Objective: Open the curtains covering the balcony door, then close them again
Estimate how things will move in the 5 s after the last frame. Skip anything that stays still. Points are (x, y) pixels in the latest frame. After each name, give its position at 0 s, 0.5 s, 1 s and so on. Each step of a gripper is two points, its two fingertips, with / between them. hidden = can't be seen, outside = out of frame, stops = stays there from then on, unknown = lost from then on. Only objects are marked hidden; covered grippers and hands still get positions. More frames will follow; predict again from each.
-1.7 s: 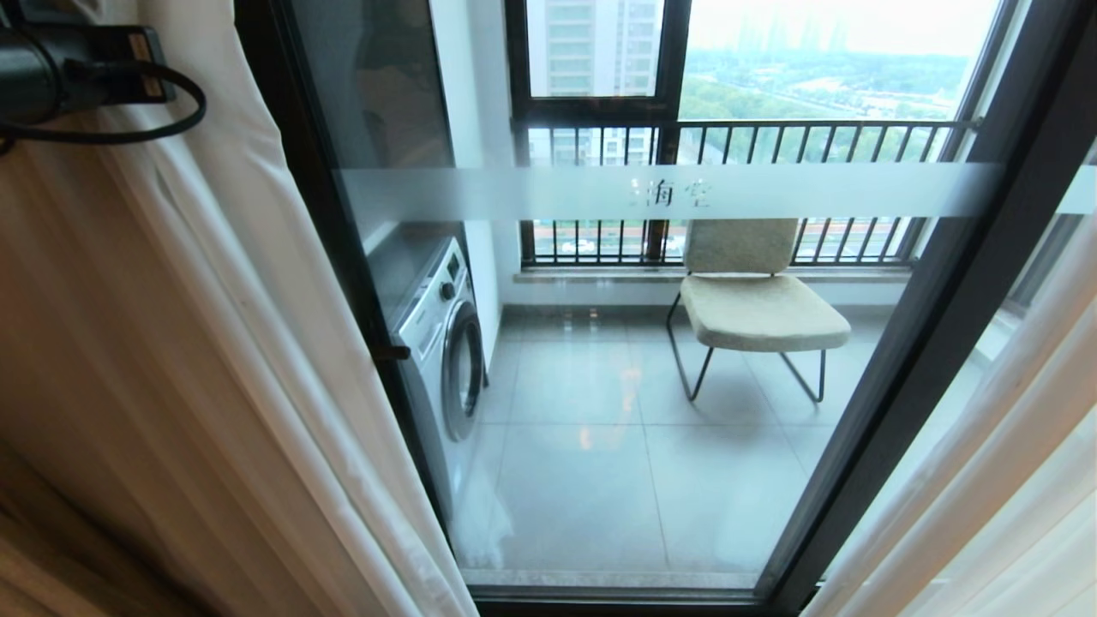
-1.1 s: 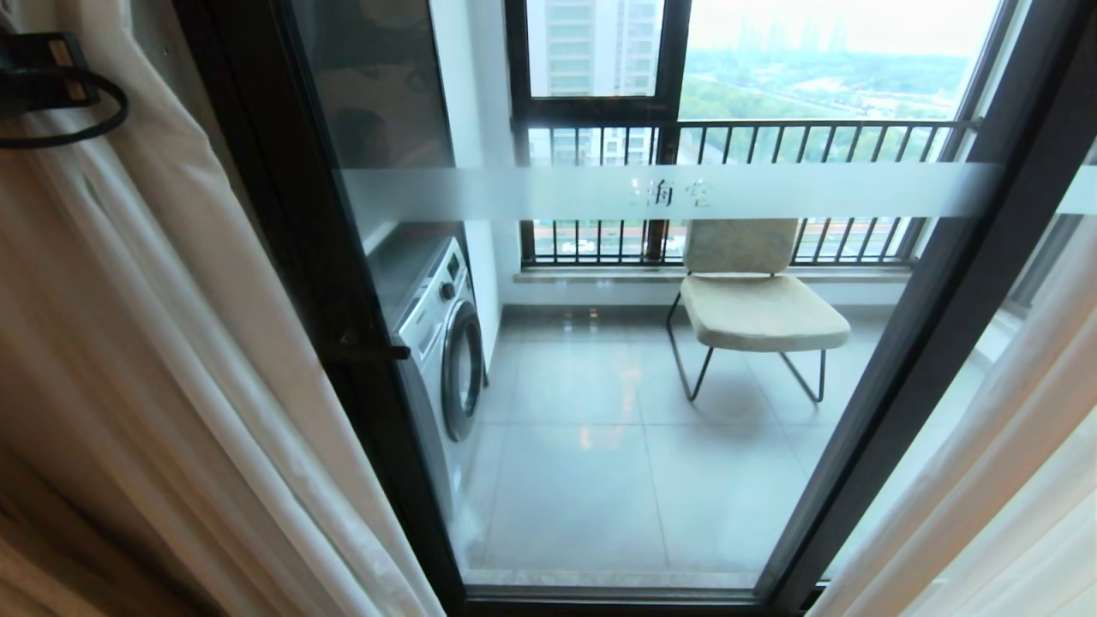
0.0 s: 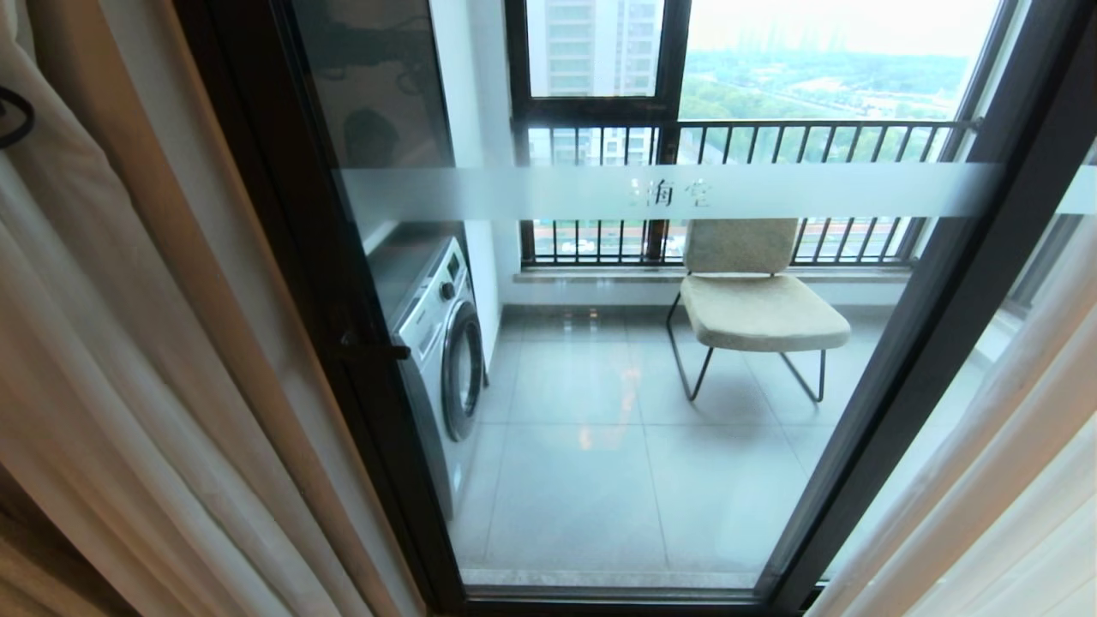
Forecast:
left sheer white curtain: (117, 403) (110, 435) (104, 467) (95, 488) (90, 496) (89, 498) (90, 484) (91, 473) (93, 469) (98, 462) (102, 456)

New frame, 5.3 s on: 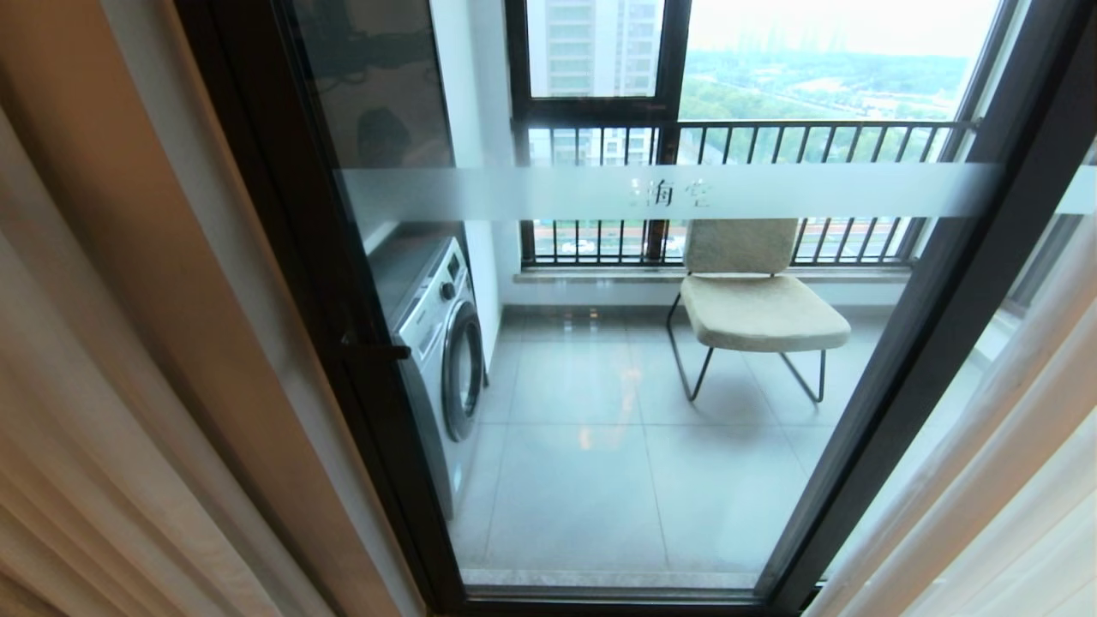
robot's left gripper: outside outside outside (1, 250)/(5, 250) (125, 407)/(128, 407) (110, 569)/(113, 569) outside outside outside stops

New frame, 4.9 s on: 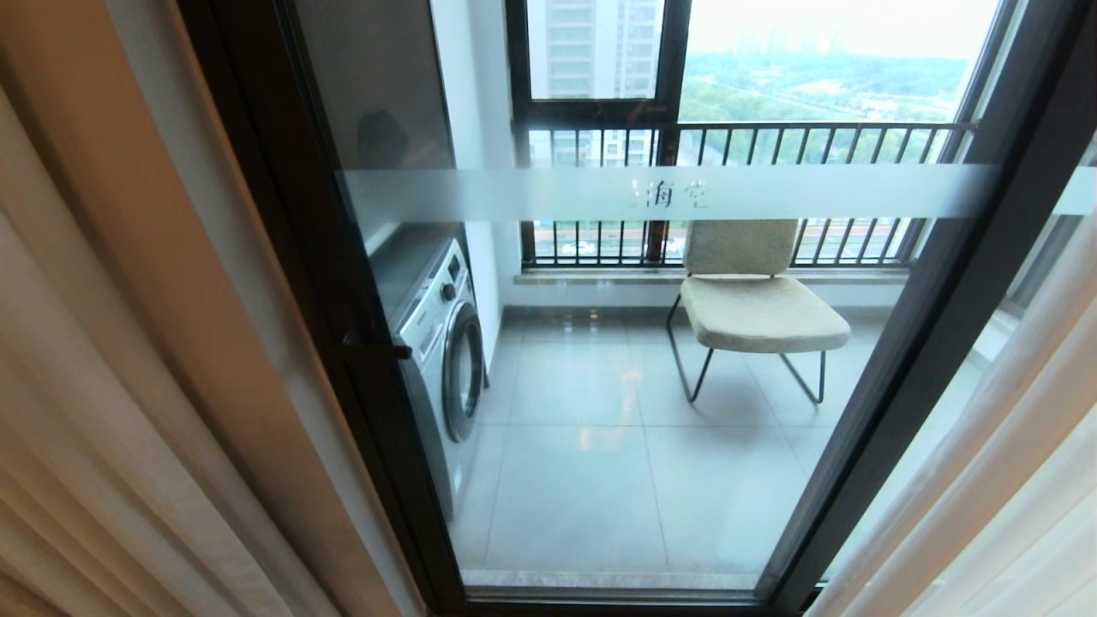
left sheer white curtain: (106, 446) (105, 450) (98, 474) (89, 497) (80, 517) (75, 526) stops
right sheer white curtain: (1001, 490) (998, 479) (982, 421) (960, 373) (934, 345) (918, 334) stops

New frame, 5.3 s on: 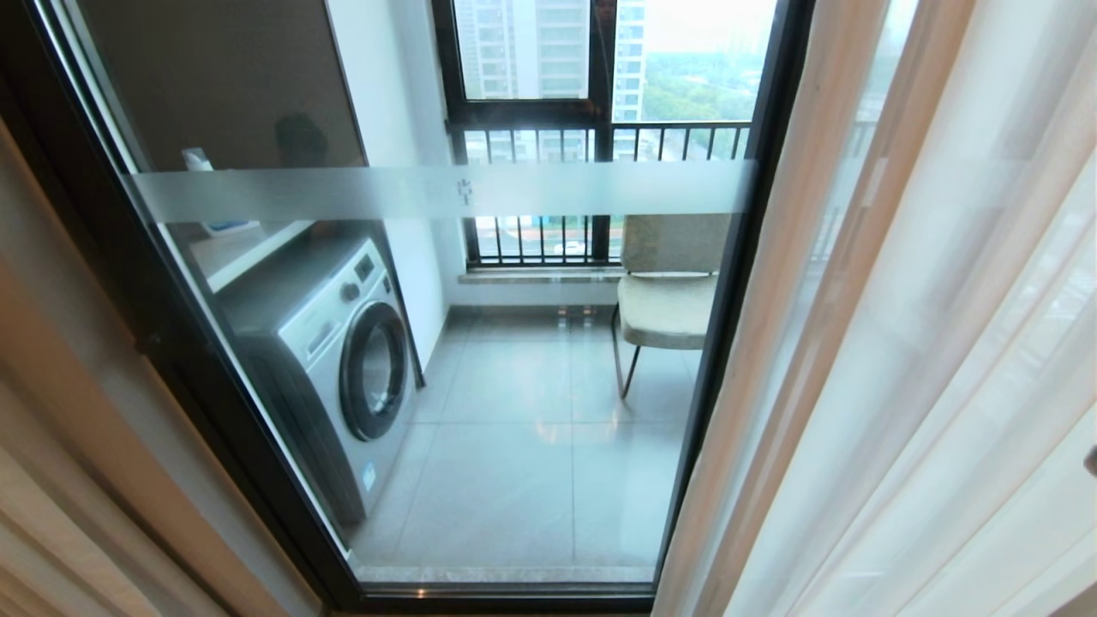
robot's right gripper: (1095, 425)/outside (1000, 335)/(1065, 305) (924, 267)/(999, 240) (832, 209)/(902, 184) (800, 174)/(877, 157) (781, 149)/(858, 135) (766, 132)/(847, 122) (774, 131)/(827, 124) (821, 128)/(823, 128) (872, 113)/(874, 113) (930, 108)/(933, 108)

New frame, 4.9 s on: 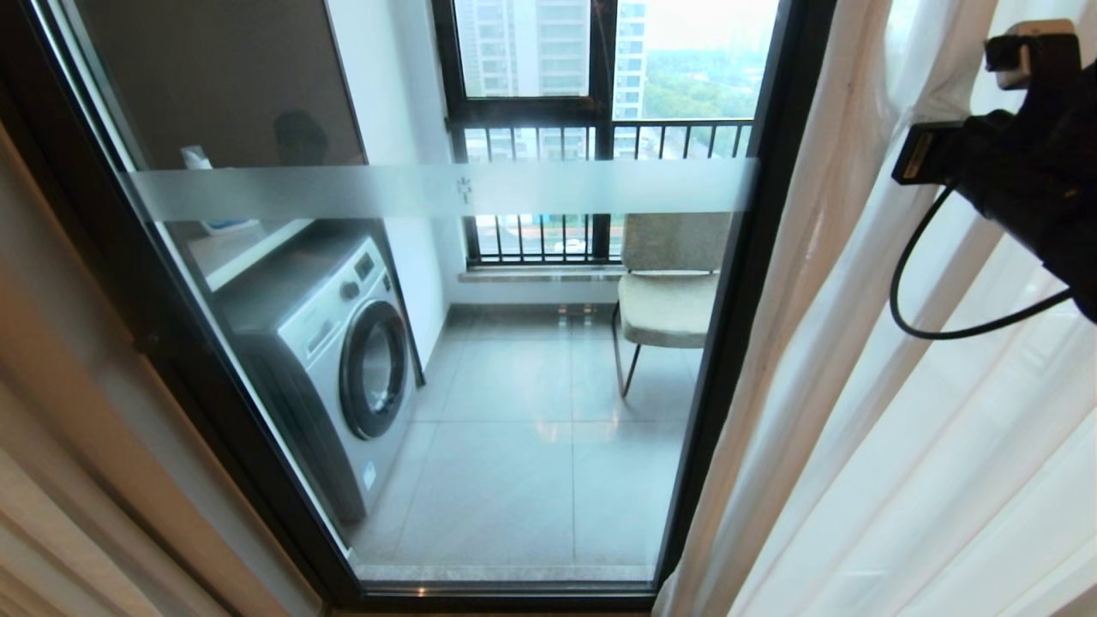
left sheer white curtain: (74, 528) (74, 528) (74, 528) (74, 528) (74, 528) (72, 530) (66, 541) (60, 551) (53, 562) (44, 575) (35, 586)
right sheer white curtain: (924, 336) (939, 346) (936, 339) (925, 336) (914, 333) (903, 330) (892, 324) (882, 318) (874, 313) stops
robot's right gripper: (919, 107)/(921, 107) (948, 104)/(951, 104) (955, 101)/(958, 101) (959, 120)/(962, 120) (972, 126)/(975, 126) (973, 126)/(976, 126) (976, 124)/(979, 124) (978, 122)/(981, 122) (977, 122)/(980, 122) (984, 123)/(987, 123) (988, 123)/(991, 123)

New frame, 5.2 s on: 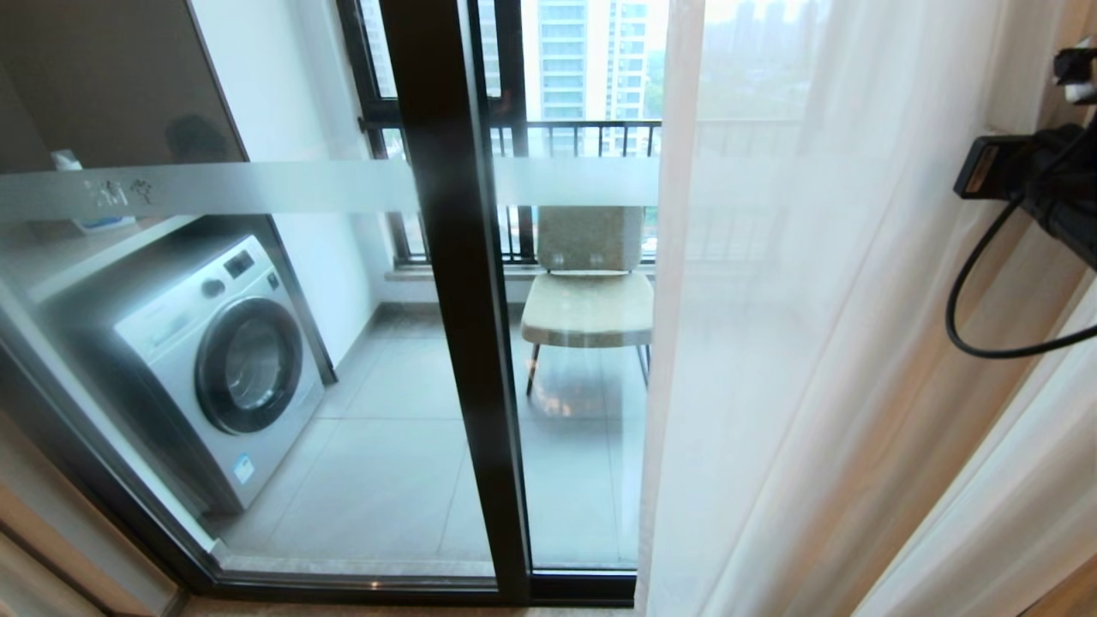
left sheer white curtain: (31, 590) (24, 596) (17, 602) (12, 607) hidden hidden hidden hidden hidden hidden hidden
right sheer white curtain: (874, 312) (874, 313) (874, 313) (869, 312) (857, 308) (858, 309) (869, 312) (882, 313) (923, 322) (954, 336) (971, 352)
robot's right gripper: (988, 124)/(991, 123) (988, 129)/(992, 129) (988, 132)/(991, 132) (988, 132)/(991, 132) (987, 135)/(990, 134) (988, 134)/(991, 134) (990, 132)/(993, 132) (1040, 124)/(1044, 124) outside outside outside

